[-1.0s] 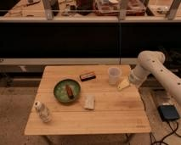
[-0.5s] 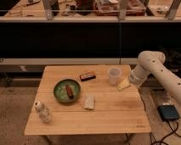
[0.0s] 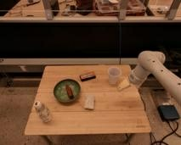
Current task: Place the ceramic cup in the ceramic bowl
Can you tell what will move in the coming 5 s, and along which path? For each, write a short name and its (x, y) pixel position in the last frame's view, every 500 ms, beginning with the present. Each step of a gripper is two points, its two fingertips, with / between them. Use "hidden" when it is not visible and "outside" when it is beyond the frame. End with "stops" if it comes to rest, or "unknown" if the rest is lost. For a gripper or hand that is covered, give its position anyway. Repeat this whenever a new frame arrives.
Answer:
translucent white cup: (114, 76) (114, 76) (114, 76) (114, 76) (114, 76) (114, 76) (113, 76) (110, 77) (105, 71) (92, 70) (84, 75)
robot's right gripper: (134, 88)/(119, 92) (134, 88)/(119, 92) (134, 88)/(119, 91) (134, 77)/(118, 77) (134, 73)/(118, 69) (130, 75)/(115, 70) (125, 76)/(112, 73) (115, 79)/(111, 78) (109, 74)/(108, 74) (96, 72)/(96, 72) (83, 76)/(82, 76)

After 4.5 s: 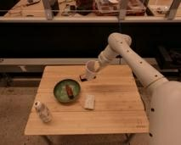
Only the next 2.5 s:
translucent white cup: (92, 70) (84, 75) (77, 79) (72, 83) (71, 84) (70, 86)
small brown bottle: (70, 92) (70, 92) (70, 92) (69, 92) (67, 93) (65, 94)
robot's right gripper: (96, 72)/(96, 72) (83, 76)/(82, 76) (79, 82)/(78, 82) (80, 80)/(72, 83) (84, 79)/(71, 84) (84, 79)/(70, 84)

